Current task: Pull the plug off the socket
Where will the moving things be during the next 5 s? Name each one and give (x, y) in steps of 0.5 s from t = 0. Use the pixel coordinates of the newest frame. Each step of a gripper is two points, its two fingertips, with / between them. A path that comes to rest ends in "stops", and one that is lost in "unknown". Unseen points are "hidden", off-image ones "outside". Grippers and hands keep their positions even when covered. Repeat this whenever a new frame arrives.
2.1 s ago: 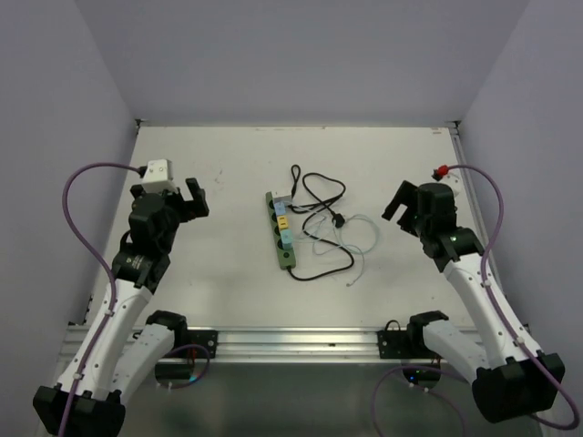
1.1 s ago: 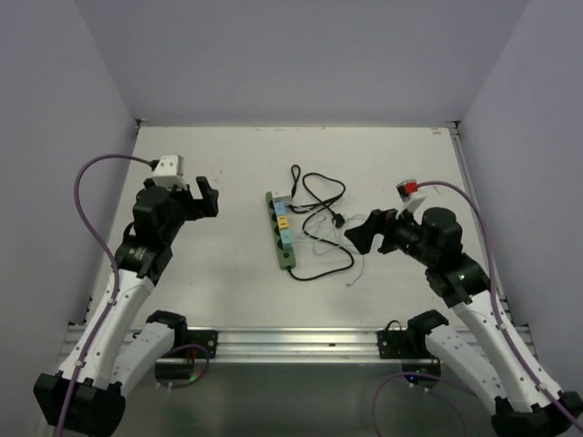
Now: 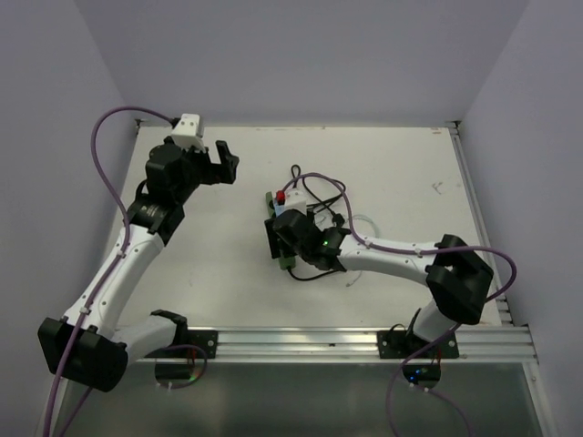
green power strip: (281, 230) (281, 230) (281, 230) (281, 230) (282, 231) (288, 237) (292, 241) (293, 241) (294, 242) stops
blue charger plug: (280, 208) hidden hidden hidden hidden (285, 217) (289, 221) (289, 221) (291, 222) (293, 220) (296, 218)
white charger plug: (281, 197) hidden hidden hidden hidden hidden (285, 208) (285, 208) (287, 208) (291, 206) (294, 204)
robot's left gripper: (204, 154)/(237, 158) (203, 154)/(236, 158) (204, 154)/(237, 158) (206, 154)/(238, 158) (208, 156)/(240, 160) (227, 162)/(258, 169) (272, 211)/(275, 212) (293, 248)/(293, 248) (297, 246)/(297, 246) (298, 244)/(298, 244) (299, 240)/(299, 240)
robot's right gripper: (273, 243)/(297, 235) (273, 239)/(292, 233) (272, 233)/(288, 229) (279, 233)/(296, 230) (282, 237)/(291, 236) (294, 245)/(302, 241) (298, 249)/(305, 245) (298, 250)/(306, 246) (299, 251)/(307, 247) (300, 250)/(308, 246) (303, 246)/(310, 243)

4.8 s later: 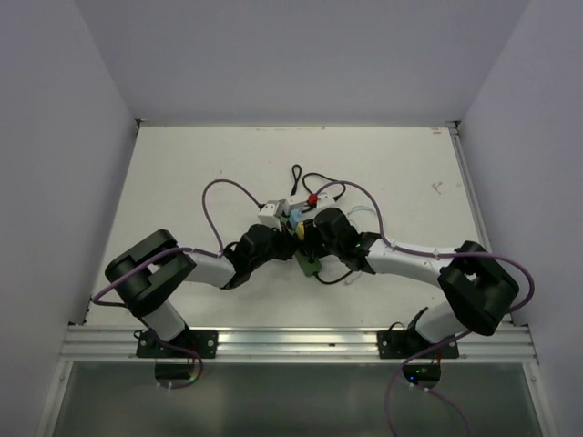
green power strip: (297, 239) (296, 239) (298, 239) (302, 237) (304, 235) (305, 234) stops
yellow charger plug: (302, 231) (302, 231) hidden hidden hidden (310, 226) (311, 226) hidden (312, 225) hidden (312, 225)
blue charger plug: (296, 218) (295, 218) (297, 217) (298, 217) hidden (306, 212) (307, 211) hidden (308, 211) stops
white charger plug: (294, 204) (293, 205) (294, 203) (297, 202) hidden (304, 198) stops
robot's right gripper: (303, 246)/(311, 243) (303, 246)/(310, 244) (303, 247)/(311, 244) (304, 246)/(312, 242) (309, 243)/(317, 240) (309, 243)/(317, 240) (311, 243)/(319, 240) (309, 244)/(317, 240) (313, 242)/(321, 240) stops

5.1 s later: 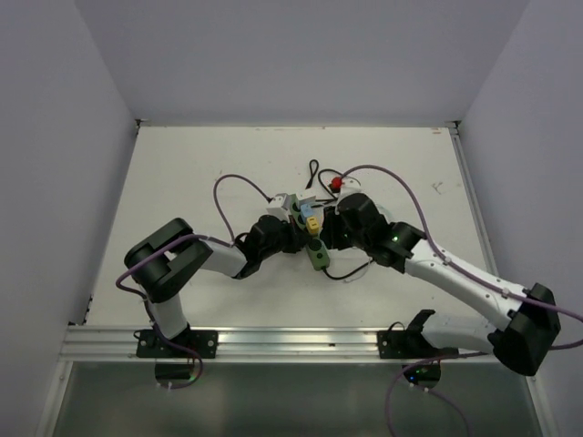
teal charger plug: (327, 236) hidden (400, 203) (395, 200) (399, 201) (400, 201) hidden (400, 201) stops
robot's left gripper: (309, 238)/(309, 238) (309, 238)/(309, 238) (309, 238)/(309, 238) (310, 238)/(310, 238) (310, 237)/(310, 237) (301, 246)/(301, 246) (278, 243)/(278, 243) (281, 215)/(290, 218) (292, 213)/(302, 217) (297, 212)/(303, 216) (298, 210)/(298, 210)
robot's right gripper: (323, 234)/(331, 232) (386, 199)/(395, 201) (396, 197)/(403, 201) (391, 194)/(404, 204) (401, 191)/(423, 209) (389, 173)/(412, 184) (330, 212)/(342, 209) (316, 231)/(330, 225) (310, 229)/(323, 224) (311, 226)/(319, 223) (310, 226)/(318, 224)

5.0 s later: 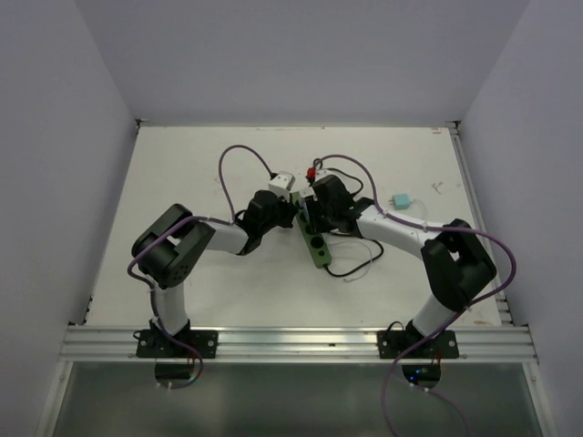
green power strip: (311, 229) (310, 229) (310, 229) (311, 234) (309, 236) (308, 237) (305, 237) (306, 239) (307, 243) stops
blue charger plug: (309, 210) hidden hidden (309, 217) (308, 219) (308, 219) (304, 219) hidden (303, 223) hidden (303, 225)
white charger plug: (309, 195) hidden hidden hidden hidden hidden hidden hidden hidden hidden (301, 210)
robot's left gripper: (298, 209)/(298, 209) (296, 207)/(298, 208) (285, 211)/(300, 216) (292, 184)/(311, 192) (291, 198)/(307, 205) (294, 198)/(307, 204) (294, 200)/(306, 204) (293, 203)/(304, 206) (291, 207)/(301, 210) stops
robot's right gripper: (310, 226)/(318, 224) (309, 226)/(316, 223) (308, 227)/(316, 224) (309, 231)/(316, 228) (307, 234)/(315, 231) (309, 232)/(316, 230) (304, 234)/(311, 231) (305, 235)/(313, 232) (305, 238)/(313, 235) stops

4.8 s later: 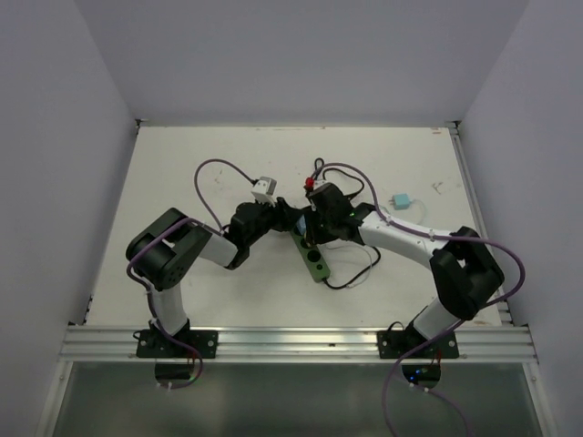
yellow charger plug: (310, 238) hidden (312, 237) hidden (332, 210) (399, 231) (408, 239) (409, 245) stops
robot's left gripper: (291, 209)/(301, 211) (291, 209)/(301, 211) (292, 208)/(302, 211) (292, 209)/(302, 212) (292, 209)/(302, 212) (292, 209)/(303, 212) (293, 210)/(303, 212) (293, 209)/(303, 212) (292, 210)/(303, 213) (285, 209)/(301, 214) (275, 212)/(292, 218)
robot's right gripper: (308, 239)/(315, 237) (304, 241)/(311, 237) (309, 238)/(316, 237) (297, 243)/(305, 240) (330, 214)/(338, 212) (398, 228)/(406, 231) (406, 237)/(412, 242) (406, 239)/(415, 249) (405, 240)/(420, 255) (410, 220)/(426, 233) (367, 219)/(383, 222)

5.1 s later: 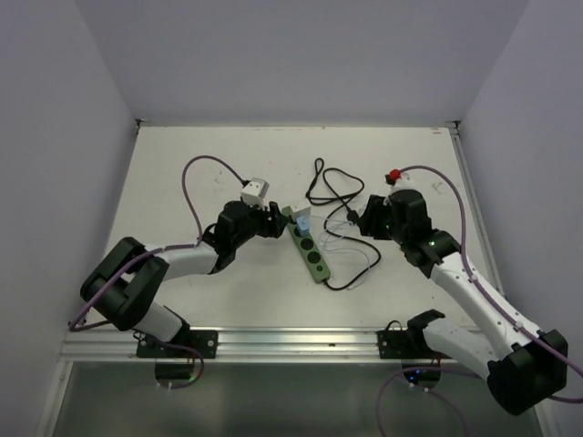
white charger plug: (301, 210) (301, 210) (301, 210) (301, 210) (301, 210) (301, 210) (302, 210) (306, 208) (308, 207) (307, 207) (313, 205)
robot's left gripper: (271, 213)/(288, 218) (271, 223)/(288, 228) (271, 221)/(290, 227) (271, 225)/(290, 228) (274, 224)/(292, 226) (277, 222)/(294, 223) (280, 219)/(295, 220) (287, 219)/(296, 219) (292, 217)/(298, 217) (295, 217)/(300, 217) (297, 215)/(301, 215)
robot's right gripper: (357, 221)/(371, 222) (316, 193)/(342, 187) (293, 194)/(321, 186) (291, 199)/(317, 191) (290, 210)/(313, 203) (293, 211)/(309, 205) (295, 209)/(311, 205) (299, 206)/(315, 204) (302, 206)/(319, 204) (299, 207)/(316, 202) (307, 204)/(324, 205)

